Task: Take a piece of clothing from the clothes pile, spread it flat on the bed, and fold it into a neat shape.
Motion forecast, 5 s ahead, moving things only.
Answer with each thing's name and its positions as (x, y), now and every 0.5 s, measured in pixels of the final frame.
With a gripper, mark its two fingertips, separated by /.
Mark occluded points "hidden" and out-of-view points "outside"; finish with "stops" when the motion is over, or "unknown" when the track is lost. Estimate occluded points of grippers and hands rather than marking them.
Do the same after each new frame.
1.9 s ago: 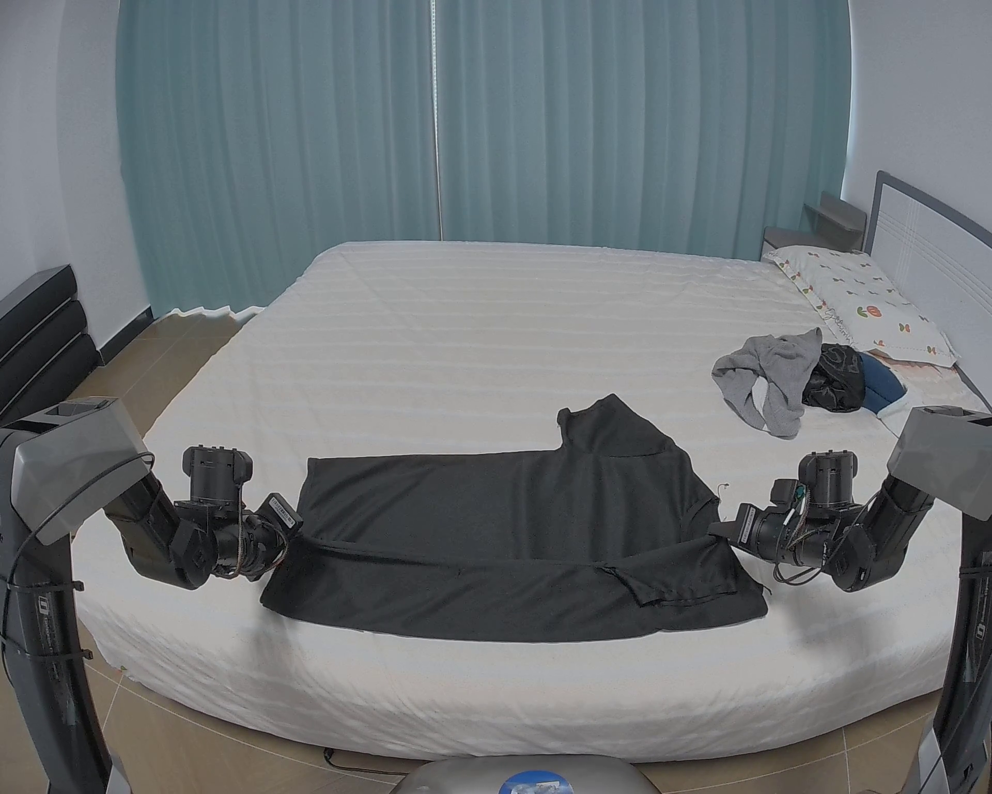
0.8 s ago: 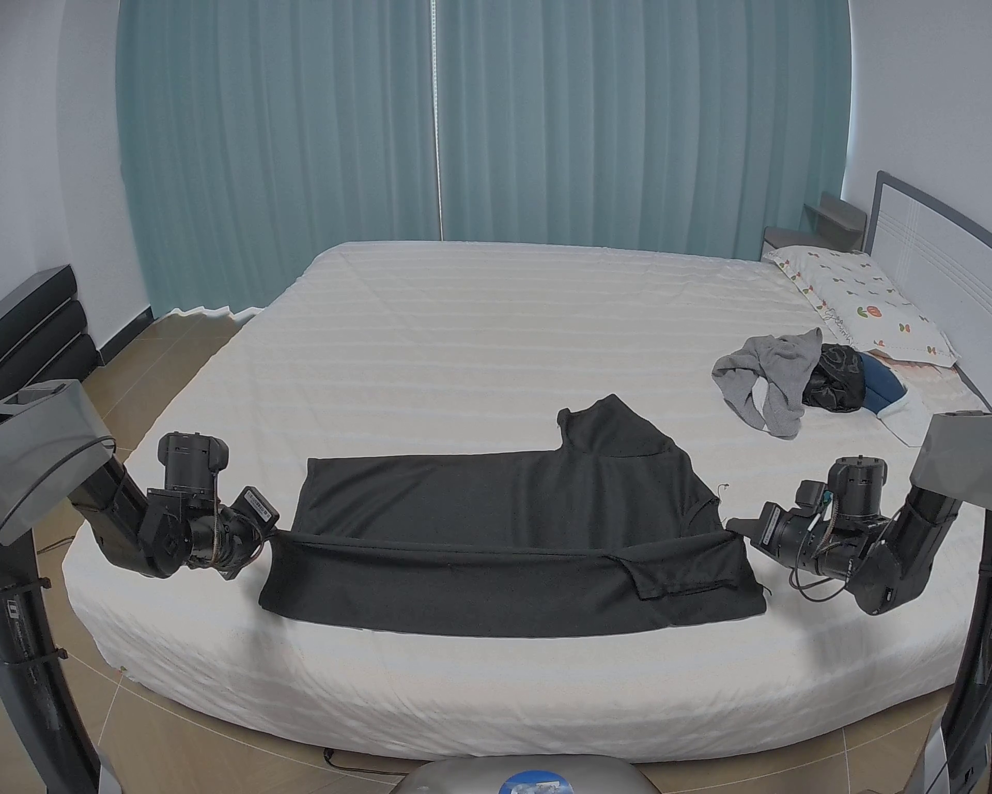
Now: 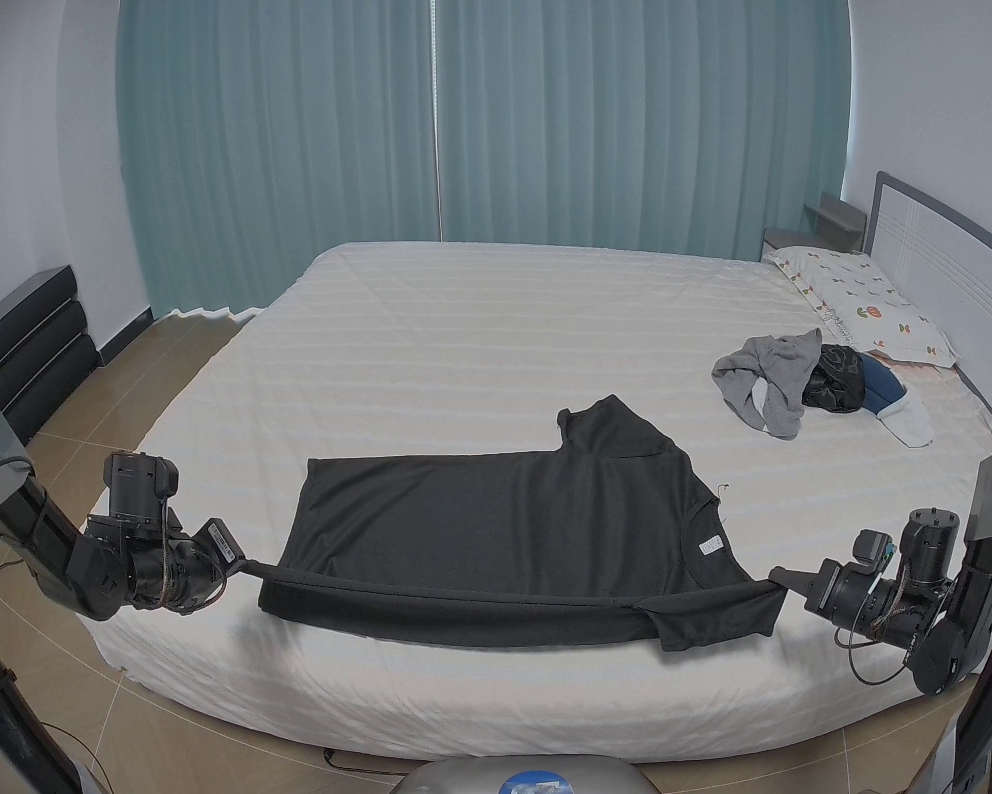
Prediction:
black T-shirt: (527, 540) (529, 544) (526, 542) (524, 539) (523, 538) (522, 538) (522, 543) (522, 565) (522, 572) (522, 578) (521, 583)
robot's left gripper: (238, 569)/(241, 566) (240, 579)/(243, 576) (257, 564)/(260, 562) (266, 555)/(268, 553) (276, 552)/(279, 550) (263, 566)/(305, 525) (250, 566)/(288, 517) (245, 564)/(282, 514) (247, 561)/(284, 511) (247, 562)/(284, 512) (251, 531)/(288, 481)
robot's right gripper: (777, 570)/(779, 571) (777, 582)/(779, 583) (759, 549)/(761, 550) (741, 532)/(743, 533) (730, 535)/(732, 536) (709, 520)/(740, 542) (715, 519)/(735, 559) (714, 519)/(734, 561) (715, 518)/(734, 559) (713, 522)/(733, 563) (725, 508)/(743, 550)

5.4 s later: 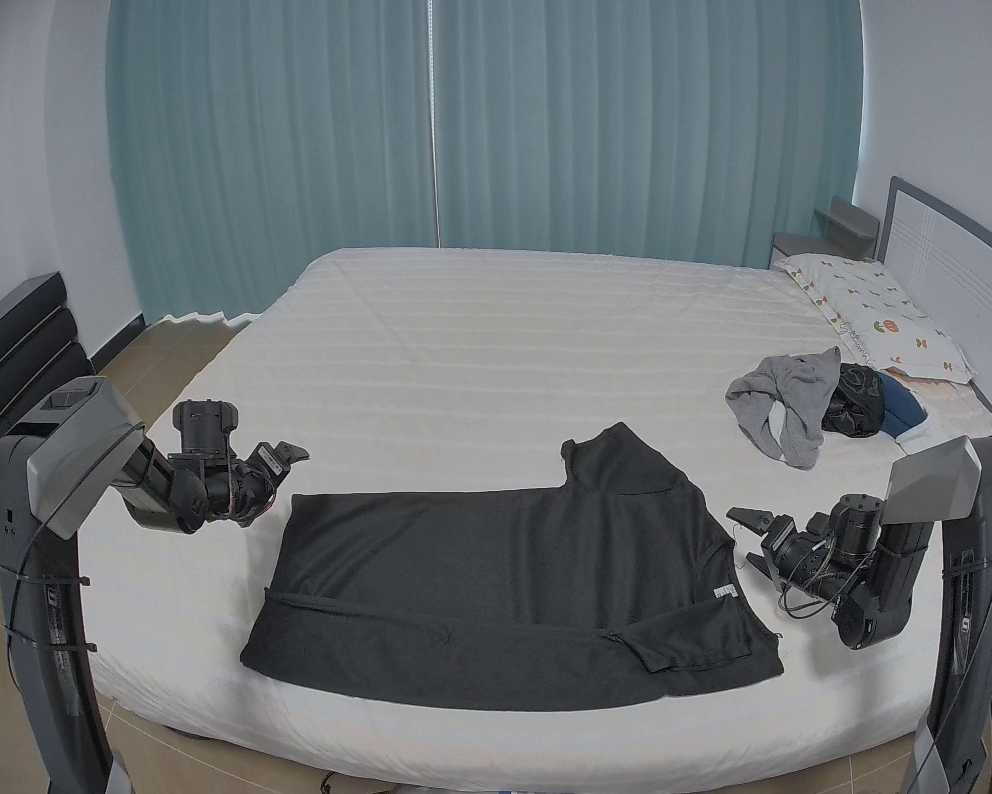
robot's left gripper: (276, 502)/(312, 456) (291, 500)/(329, 463) (301, 495)/(315, 483) (291, 481)/(294, 479) (287, 471)/(289, 468) (286, 474)/(288, 472) (287, 475)/(289, 472) (284, 471)/(286, 468) (279, 462)/(281, 459) (271, 456)/(273, 453) (268, 456)/(270, 453)
robot's right gripper: (732, 508)/(750, 550) (729, 513)/(747, 555) (730, 512)/(749, 553) (709, 488)/(734, 523) (672, 443)/(712, 470) (647, 439)/(690, 459) (668, 462)/(673, 465) (684, 453)/(687, 454) (700, 432)/(702, 434) (704, 438)/(706, 439) (713, 426)/(715, 427)

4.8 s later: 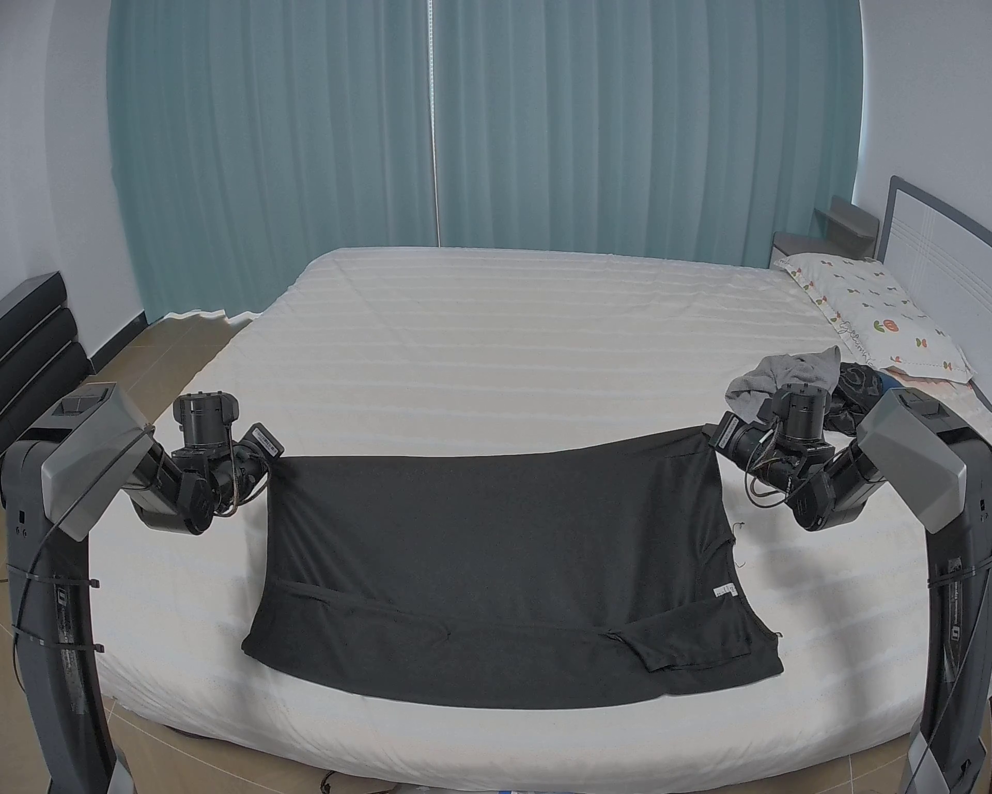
black T-shirt: (513, 571) (513, 577) (512, 596) (511, 611) stops
robot's left gripper: (268, 455)/(271, 452) (267, 465)/(269, 463) (259, 483)/(262, 481) (254, 534)/(257, 533) (263, 571)/(266, 569) (241, 584)/(295, 560) (253, 550)/(299, 515) (269, 553)/(312, 518) (276, 539)/(278, 536) (269, 527)/(271, 524) (271, 524)/(273, 522)
robot's right gripper: (712, 422)/(714, 423) (716, 439)/(718, 441) (724, 477)/(726, 479) (734, 534)/(737, 535) (733, 572)/(736, 572) (714, 561)/(754, 573) (720, 513)/(753, 544) (719, 500)/(743, 546) (715, 506)/(739, 550) (706, 505)/(732, 549) (701, 499)/(727, 541)

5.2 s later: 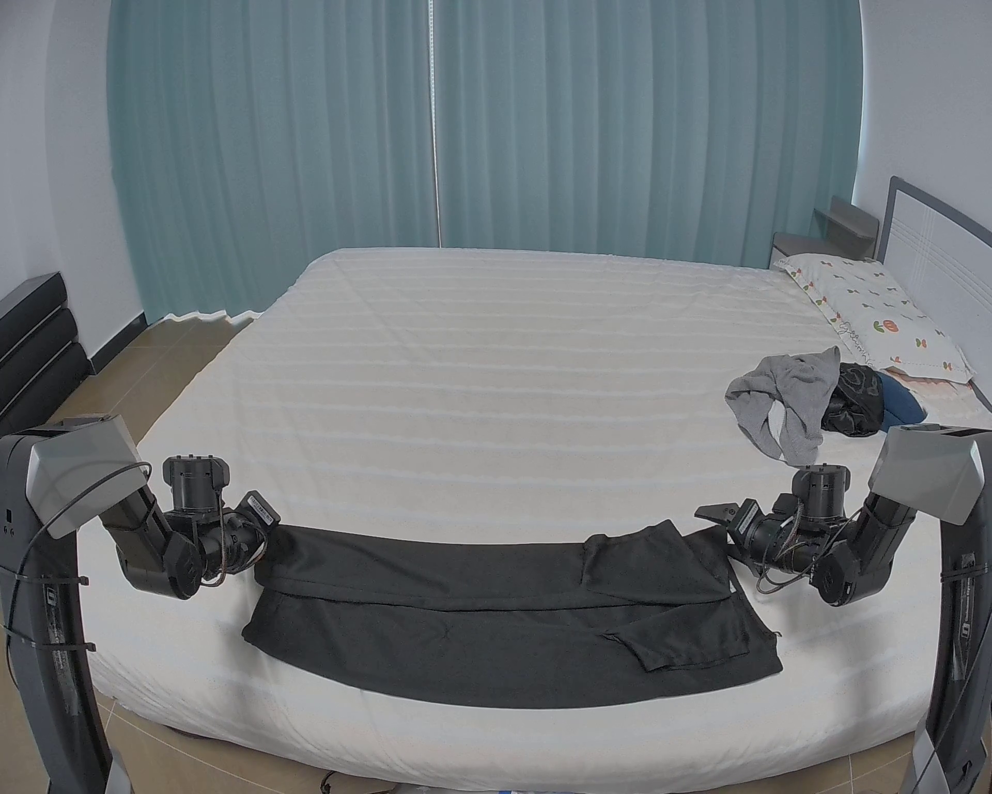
black T-shirt: (510, 616) (510, 613) (510, 614) (510, 614) (511, 603) (511, 596) stops
robot's left gripper: (271, 523)/(273, 521) (270, 522)/(272, 520) (261, 536)/(287, 505) (246, 571)/(284, 526) (246, 573)/(286, 528) (261, 560)/(301, 515) (265, 561)/(305, 518) (283, 543)/(285, 541) (277, 524)/(279, 521) (276, 514)/(279, 511) (276, 513)/(278, 511)
robot's right gripper: (703, 510)/(719, 536) (722, 518)/(724, 521) (717, 508)/(731, 530) (722, 500)/(748, 544) (718, 507)/(746, 551) (710, 507)/(739, 550) (707, 498)/(738, 542) (698, 500)/(733, 543) (673, 509)/(710, 559) stops

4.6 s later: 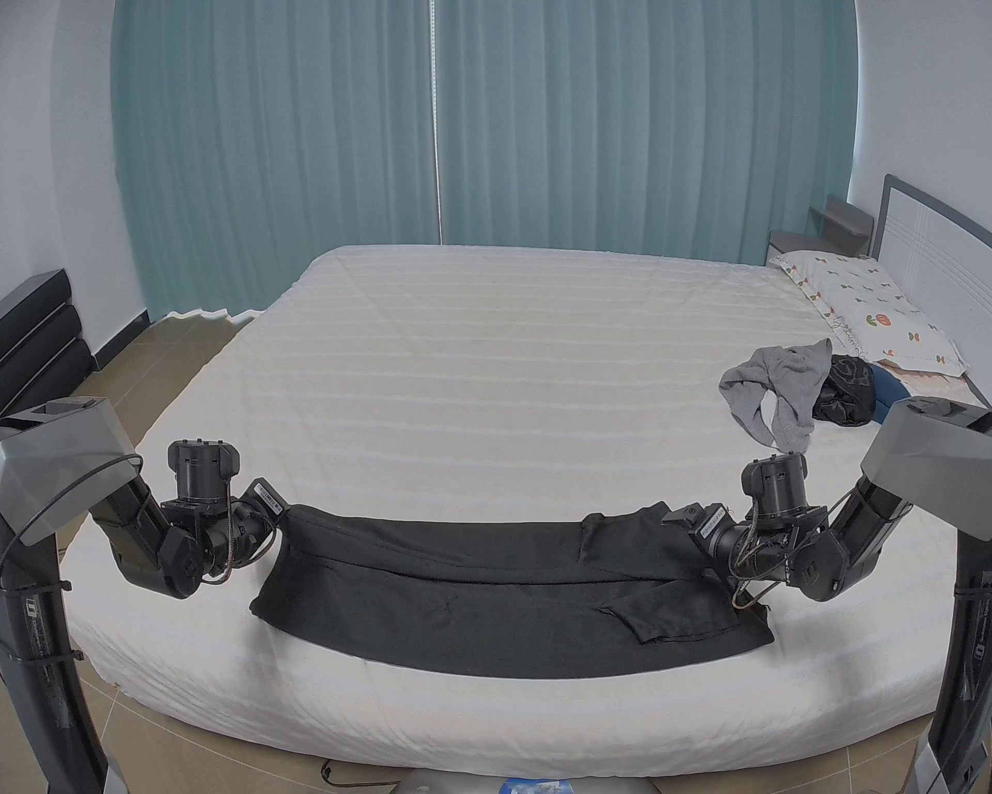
robot's left gripper: (276, 513)/(279, 511) (276, 514)/(278, 511) (276, 514)/(278, 511) (276, 514)/(278, 512) (274, 511)/(276, 508) (273, 460)/(275, 457) (268, 481)/(270, 479) (269, 549)/(271, 547) (270, 562)/(274, 559) (245, 562)/(292, 528) (256, 519)/(300, 480)
robot's right gripper: (668, 515)/(705, 565) (677, 516)/(714, 566) (677, 530)/(715, 580) (679, 533)/(711, 575) (698, 549)/(700, 551) (703, 469)/(705, 472) (710, 492)/(712, 495) (705, 549)/(708, 552) (704, 557)/(711, 564) (693, 521)/(733, 564) (704, 505)/(735, 555)

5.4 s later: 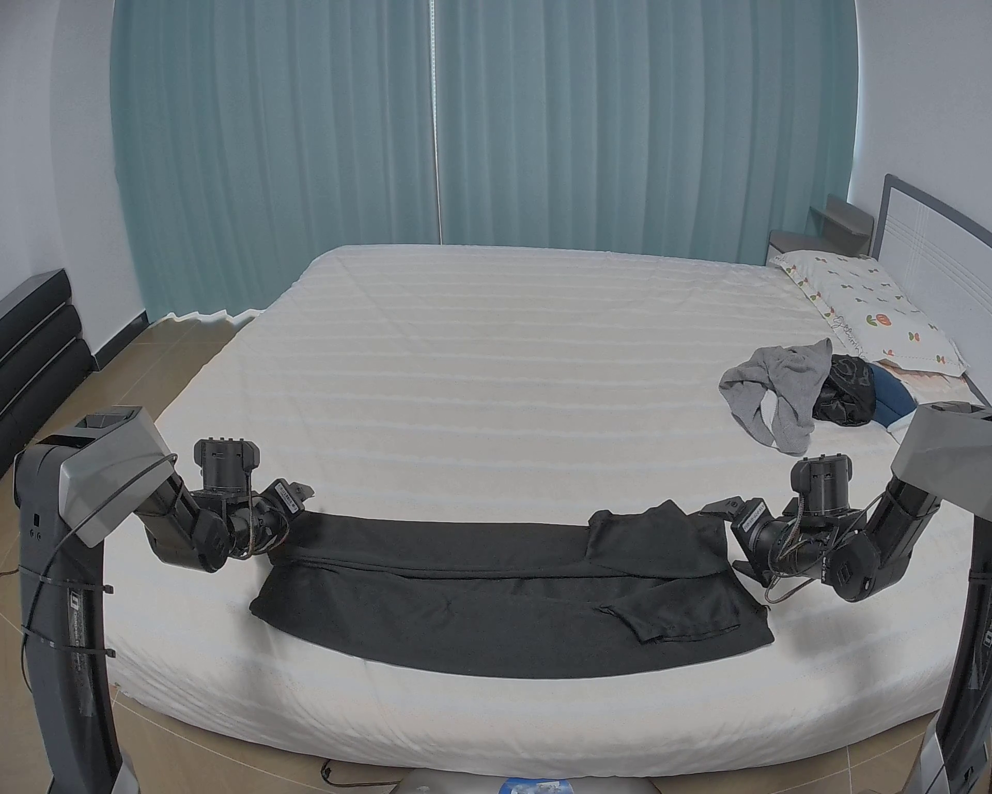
black T-shirt: (513, 591) (513, 589) (513, 589) (513, 586) (513, 572) stops
robot's left gripper: (277, 523)/(308, 496) (286, 496)/(289, 493) (282, 501)/(294, 488) (253, 527)/(291, 483) (248, 590)/(289, 545) (277, 577)/(292, 563) (262, 590)/(265, 587) stops
robot's right gripper: (707, 505)/(737, 556) (709, 504)/(738, 555) (709, 487)/(736, 538) (715, 495)/(739, 548) (720, 504)/(744, 558) (717, 505)/(741, 559) (718, 507)/(743, 561) (725, 517)/(756, 565) (722, 560)/(760, 601) (728, 578)/(765, 610) (755, 597)/(757, 599)

